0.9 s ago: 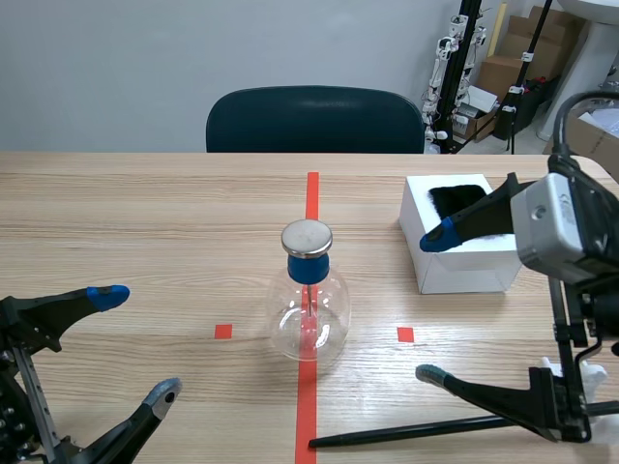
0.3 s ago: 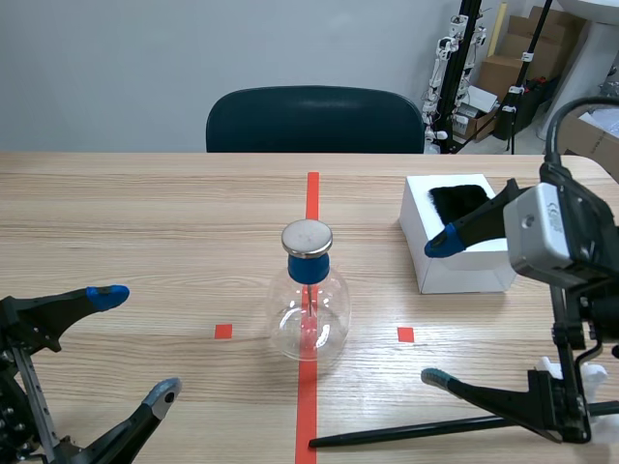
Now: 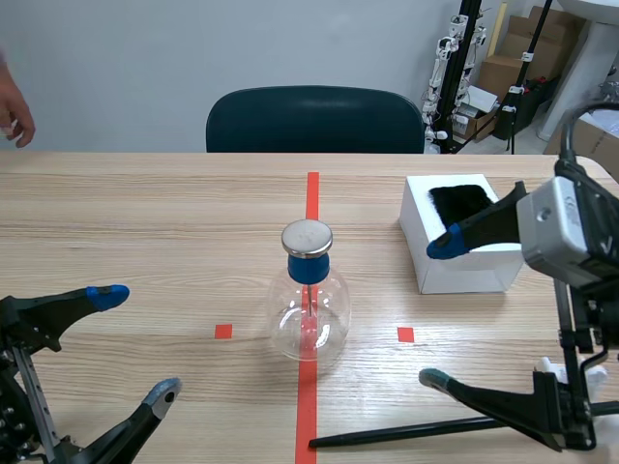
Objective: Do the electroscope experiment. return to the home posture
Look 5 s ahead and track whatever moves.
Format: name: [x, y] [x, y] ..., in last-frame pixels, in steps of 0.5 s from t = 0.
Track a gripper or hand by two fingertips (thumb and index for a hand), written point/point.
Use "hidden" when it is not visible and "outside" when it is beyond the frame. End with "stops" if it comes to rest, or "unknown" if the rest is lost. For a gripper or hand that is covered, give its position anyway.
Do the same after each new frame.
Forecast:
left gripper: [126, 292]/[177, 383] [125, 291]/[176, 381] [98, 297]/[161, 381] [87, 310]/[160, 419] [88, 347]/[158, 461] [78, 345]/[151, 462] [71, 340]/[146, 462] [71, 342]/[146, 462] [68, 350]/[142, 462] [57, 367]/[131, 462] [51, 369]/[125, 462]
right gripper: [429, 251]/[422, 376] [516, 250]/[475, 358] [574, 247]/[492, 354] [590, 303]/[501, 432] [576, 303]/[490, 448] [574, 304]/[489, 450] [574, 302]/[489, 445] stops
human hand: [9, 133]/[18, 146] [34, 125]/[39, 137] [34, 119]/[39, 131] [24, 124]/[31, 137] [4, 128]/[12, 139] outside outside outside outside outside outside

